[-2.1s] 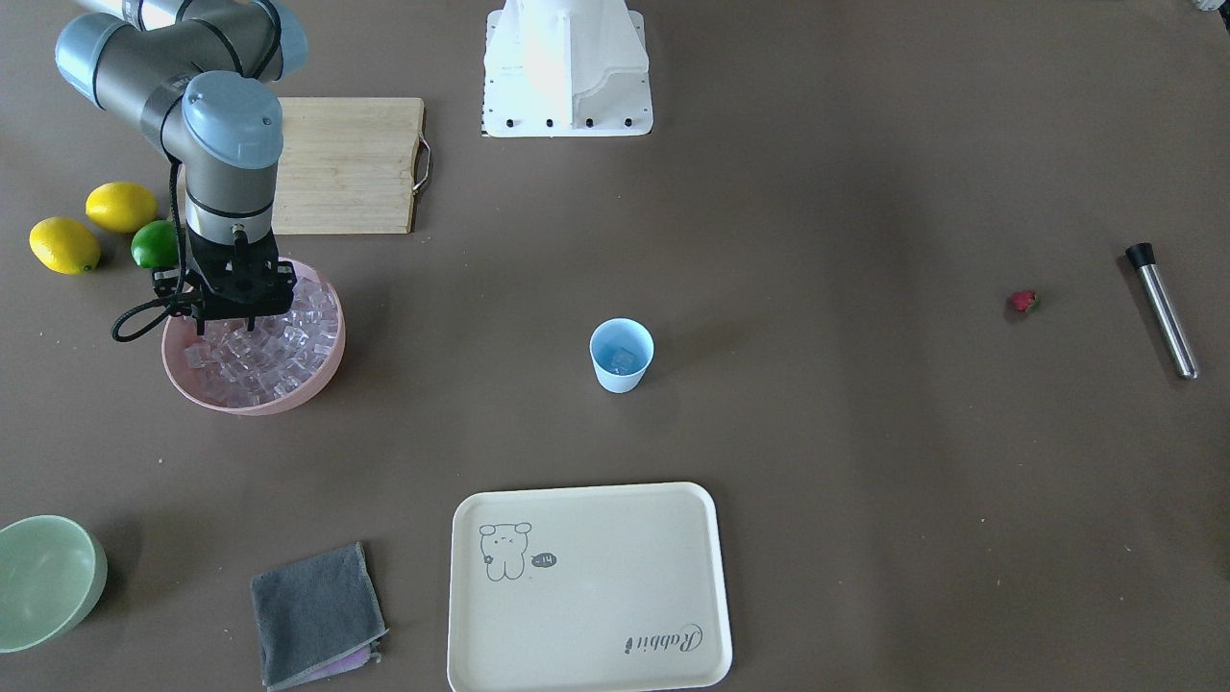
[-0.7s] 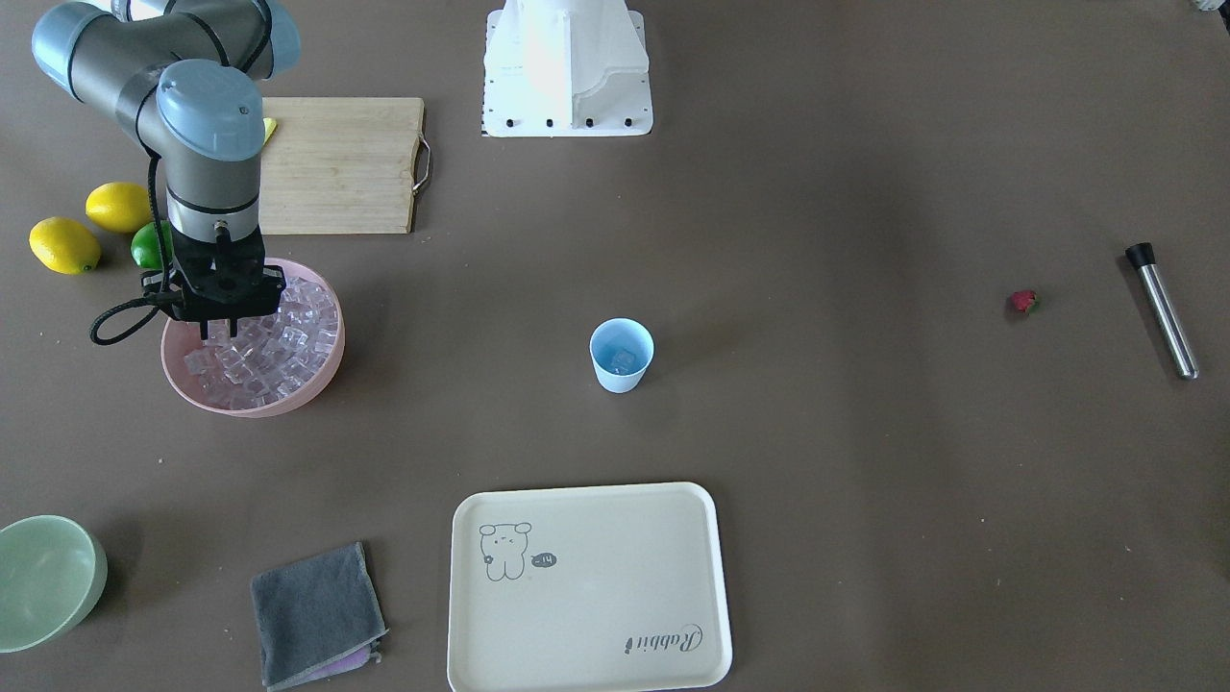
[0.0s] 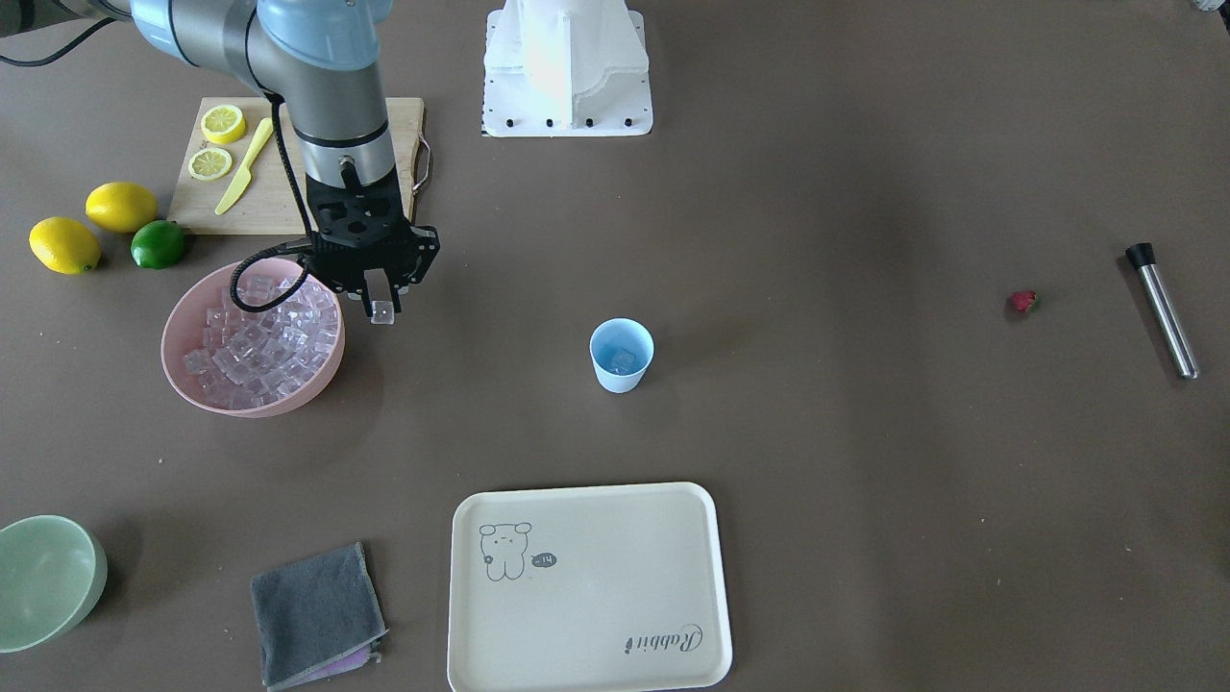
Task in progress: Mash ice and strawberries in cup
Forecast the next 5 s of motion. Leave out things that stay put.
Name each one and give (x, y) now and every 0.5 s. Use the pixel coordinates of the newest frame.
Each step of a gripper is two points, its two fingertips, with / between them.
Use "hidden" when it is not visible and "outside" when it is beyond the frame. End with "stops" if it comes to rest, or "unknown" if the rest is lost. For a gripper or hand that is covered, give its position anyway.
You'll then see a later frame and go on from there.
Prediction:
clear ice cube: (382, 311) (490, 319) (594, 327) (606, 341) (617, 354) stops
robot's left gripper: outside outside outside outside outside outside outside outside (1228, 327)/(1155, 322) (1126, 317)/(1053, 312) (1100, 311)/(1032, 306)
robot's right gripper: (390, 311)/(368, 314) (544, 295)/(524, 298) (607, 325)/(587, 328) (631, 343)/(611, 345) (641, 350)/(612, 353) (642, 325)/(566, 334) (472, 301)/(385, 317) (169, 332)/(59, 367) outside outside outside

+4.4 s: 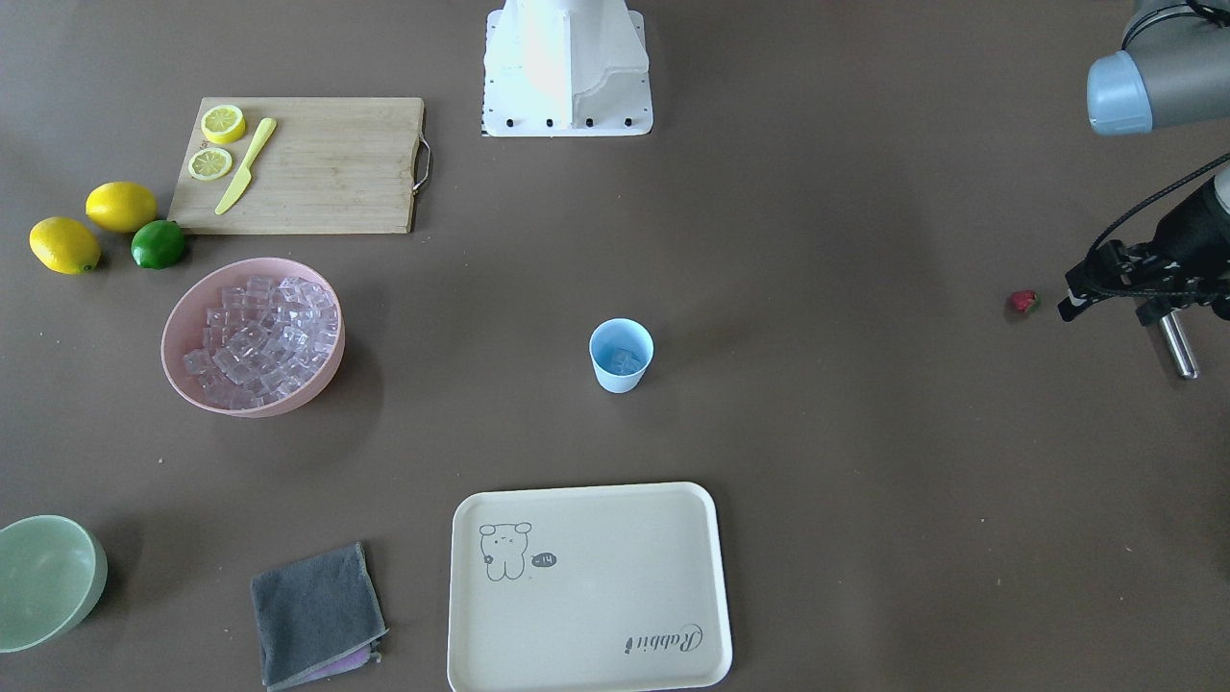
robot's left gripper: (1138, 320)/(1065, 315) (1107, 313)/(1038, 309) (1075, 316)/(1010, 307) (1078, 316)/(1016, 305) (1073, 317)/(1012, 311) (1076, 321)/(1017, 315) (1050, 314)/(996, 309) (1036, 311)/(1002, 307) (1028, 300)/(1007, 297) (990, 329)/(968, 326) (867, 358)/(843, 359)

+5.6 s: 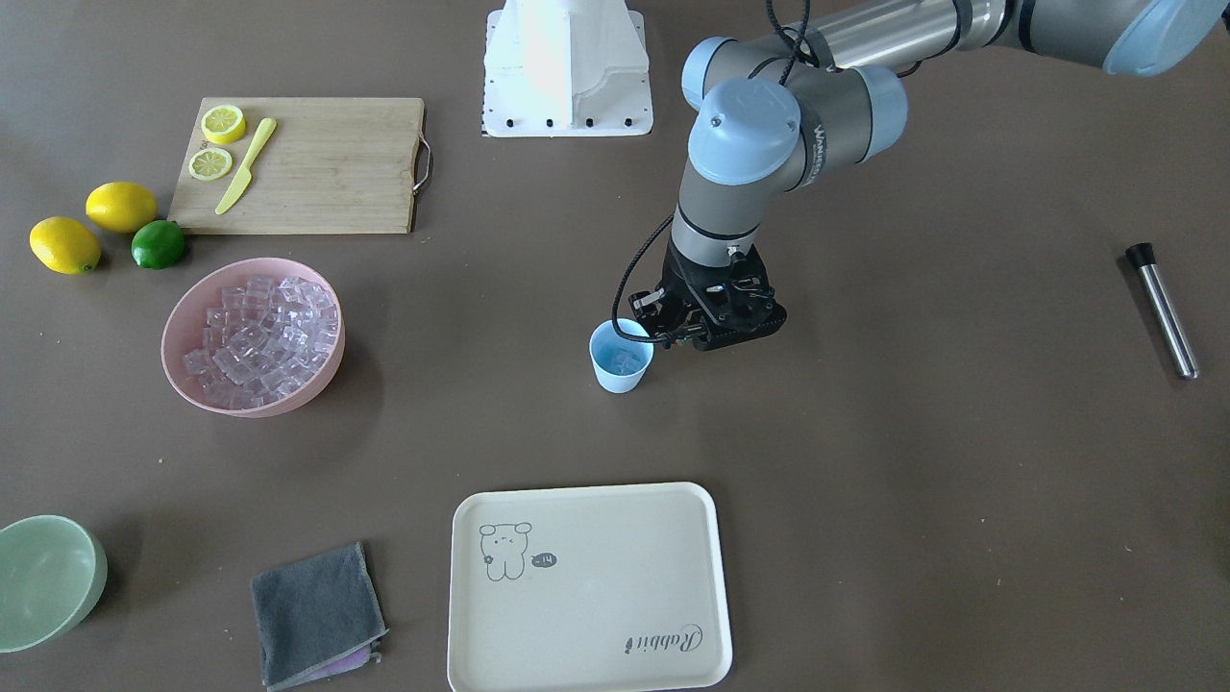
robot's left gripper: (692, 335)/(668, 341) (640, 338)/(615, 346) (643, 338)/(609, 347) (739, 312)/(673, 331) (984, 321)/(919, 332) (1182, 316)/(1119, 319) (1219, 300)/(1159, 303) (1220, 298)/(1163, 300) (1216, 311)/(1160, 311) (1200, 317)/(1149, 316) (1183, 321)/(1140, 320)

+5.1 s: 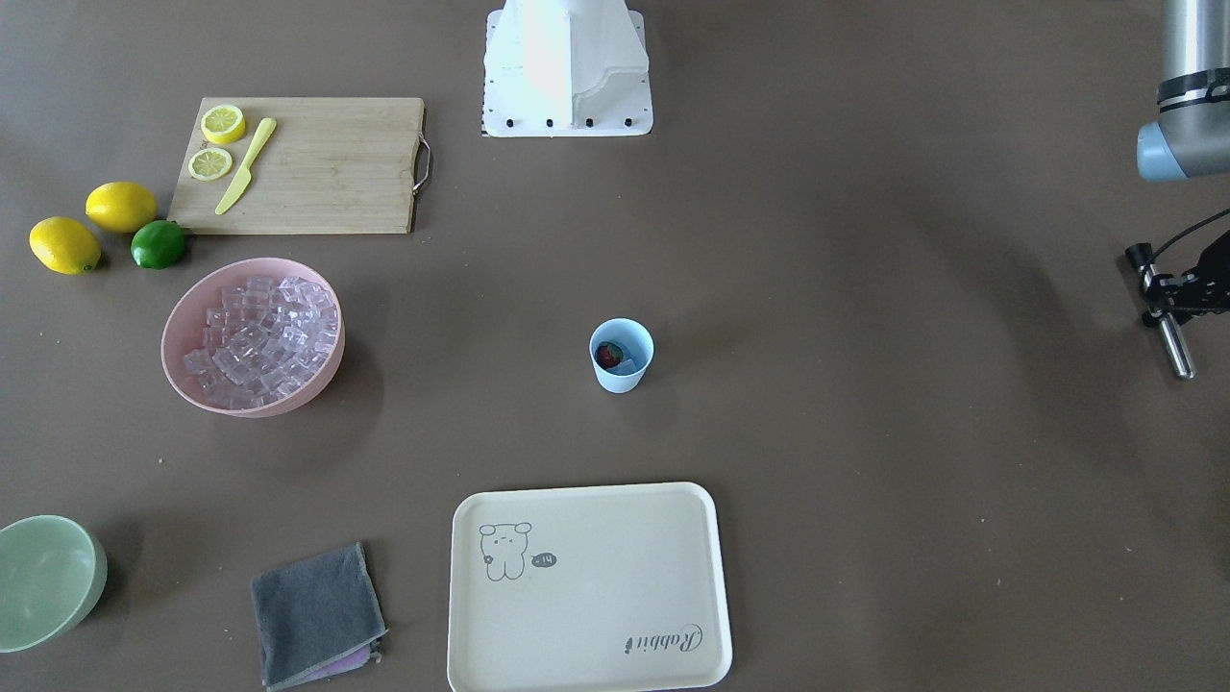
steel muddler with black tip: (1161, 309) (1154, 321) (1065, 355) (963, 392) (865, 407) (774, 377) (683, 346) (656, 342) (645, 344) stops
robot's left gripper: (1180, 322)/(1141, 320) (1163, 333)/(1144, 331) (1177, 389)/(1153, 385) (1086, 421)/(1059, 417) (848, 419)/(820, 421) (730, 360)/(701, 365) (685, 344)/(659, 349) (666, 354)/(641, 360) (655, 351)/(630, 356) (652, 351)/(628, 356) (650, 342)/(625, 347)

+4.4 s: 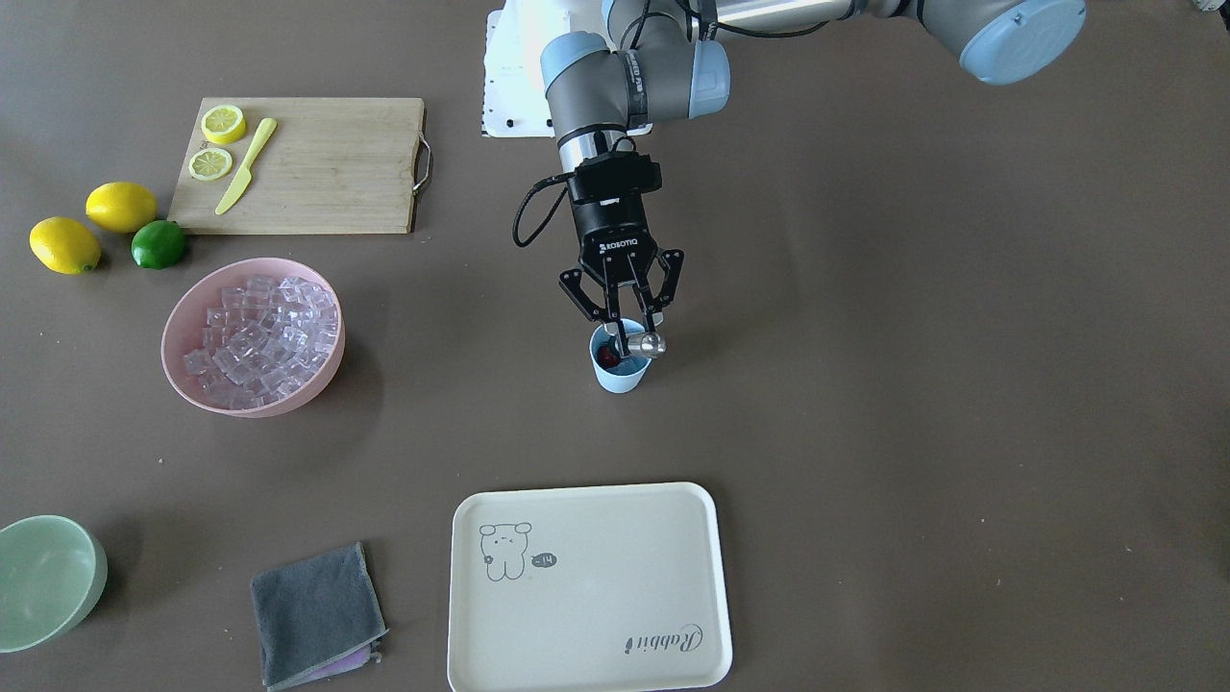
steel muddler with black tip: (636, 346) (639, 342) (641, 339) (644, 335) (658, 316) (673, 296) (788, 305) (934, 309) (1086, 311) (1133, 311) (1136, 313)
robot's left gripper: (652, 351)/(628, 356) (650, 346)/(626, 351) (655, 340)/(629, 345) (658, 341)/(634, 346) (657, 336)/(633, 341) (685, 309)/(658, 312) (793, 316)/(768, 319) (976, 335)/(954, 340) (1110, 324)/(1089, 328) (1146, 326)/(1127, 328) (1153, 320)/(1132, 321)

